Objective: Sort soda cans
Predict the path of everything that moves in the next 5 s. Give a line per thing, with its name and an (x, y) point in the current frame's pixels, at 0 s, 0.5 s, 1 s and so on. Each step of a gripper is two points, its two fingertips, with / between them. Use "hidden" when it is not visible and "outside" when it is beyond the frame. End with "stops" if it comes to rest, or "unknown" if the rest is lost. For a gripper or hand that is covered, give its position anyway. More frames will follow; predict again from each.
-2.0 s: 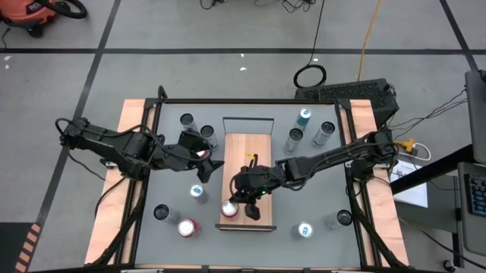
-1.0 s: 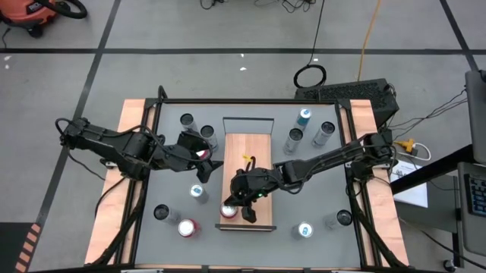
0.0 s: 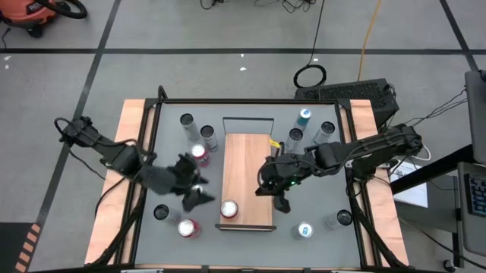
robot's left gripper: (209, 183)/(216, 198) (190, 201)/(198, 216) (184, 202)/(197, 213) (184, 216)/(189, 235) (184, 219)/(190, 237) (182, 216)/(190, 234) (184, 216)/(191, 234) (183, 219)/(190, 237) (185, 220)/(190, 235) stops
robot's right gripper: (257, 195)/(257, 195) (273, 196)/(273, 196) (273, 198)/(273, 198) (270, 192)/(270, 192) (269, 189)/(269, 189) stops

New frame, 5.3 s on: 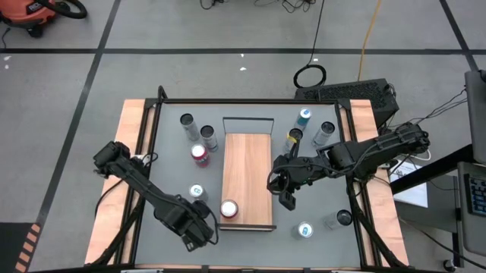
red soda can: hidden hidden (200, 206) (216, 191) (241, 180) (250, 180) (253, 181) (261, 180) (268, 186) (273, 196) (266, 193)
robot's left gripper: (182, 219)/(189, 233) (177, 221)/(188, 234) (183, 214)/(198, 220) (202, 190)/(217, 190) (226, 180)/(240, 180) (239, 182)/(253, 182) (239, 181)/(254, 182) (242, 171)/(260, 174) (235, 163)/(251, 168) (234, 162)/(250, 169) (234, 156)/(251, 165)
robot's right gripper: (267, 188)/(267, 188) (260, 188)/(260, 188) (253, 187)/(253, 187) (258, 179)/(257, 170) (257, 186)/(254, 162) (249, 193)/(246, 170) (249, 192)/(247, 176) (258, 193)/(255, 176) (281, 200)/(275, 184) (272, 206)/(266, 191) (265, 200)/(261, 186)

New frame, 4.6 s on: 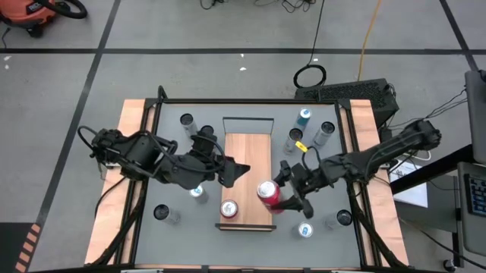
red soda can: (271, 196) (265, 193) (261, 196) (258, 198) (258, 198) (257, 197) (257, 197) (257, 197) (257, 197) stops
robot's left gripper: (234, 159)/(250, 166) (234, 155)/(251, 164) (238, 169)/(254, 182) (246, 181)/(260, 193) (242, 178)/(261, 186) (245, 186)/(264, 194) (247, 191)/(263, 196) (246, 192)/(265, 198) (245, 192)/(263, 196) (247, 192)/(261, 196) (245, 195)/(259, 199)
robot's right gripper: (271, 205)/(265, 191) (263, 201)/(260, 186) (255, 205)/(252, 191) (255, 206)/(253, 192) (255, 206)/(253, 192) (255, 204)/(252, 190) (254, 203)/(252, 190) (254, 203)/(252, 189) (254, 202)/(252, 189) (255, 204)/(252, 189) (259, 215)/(254, 197)

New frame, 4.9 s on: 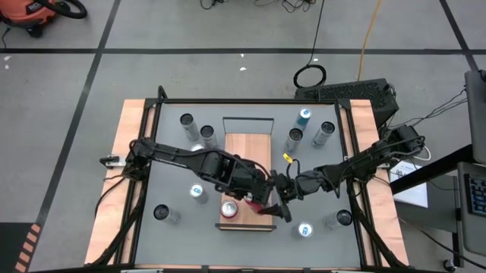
red soda can: (256, 200) (256, 203) (258, 203) hidden hidden hidden hidden hidden (248, 212) stops
robot's left gripper: (245, 195)/(260, 199) (245, 196)/(259, 201) (247, 195)/(260, 203) (245, 195)/(257, 204) (244, 196)/(254, 208) (242, 200)/(252, 213) (242, 201)/(252, 214) (241, 202)/(251, 215) (240, 202)/(251, 215) (239, 201)/(253, 216) (240, 194)/(256, 207)
robot's right gripper: (257, 212)/(253, 194) (269, 215)/(264, 197) (280, 209)/(276, 191) (281, 207)/(277, 189) (280, 206)/(277, 188) (281, 206)/(277, 188) (281, 206)/(277, 188) (281, 206)/(277, 188) (281, 206)/(277, 188) (280, 205)/(277, 186) (274, 204)/(272, 189)

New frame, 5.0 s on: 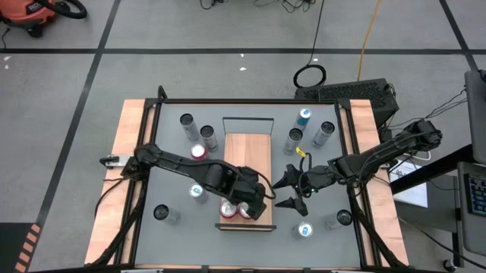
robot's left gripper: (240, 194)/(256, 207) (235, 176)/(248, 192) (226, 172)/(234, 186) (224, 173)/(229, 185) stops
robot's right gripper: (274, 204)/(272, 189) (265, 203)/(264, 193) (255, 195)/(255, 189) (252, 198)/(252, 197) (250, 198)/(250, 198) (248, 200)/(248, 199) (251, 198)/(251, 197) (257, 204)/(257, 204) (258, 207)/(258, 207) (256, 209)/(256, 209) (258, 214)/(258, 214)

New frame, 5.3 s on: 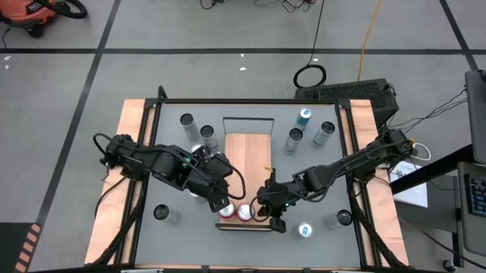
robot's left gripper: (223, 172)/(228, 185) (223, 172)/(229, 185) (223, 172)/(229, 185) (223, 171)/(229, 183) (222, 152)/(230, 161) (198, 149)/(209, 154) (180, 135)/(192, 140) (182, 139)/(201, 147) (187, 147)/(205, 153) (191, 146)/(209, 153) (192, 150)/(207, 156)
robot's right gripper: (258, 215)/(258, 215) (257, 214)/(257, 214) (255, 212)/(255, 212) (260, 209)/(260, 209) (274, 201)/(274, 201) (288, 195)/(288, 195) (284, 185)/(284, 185) stops

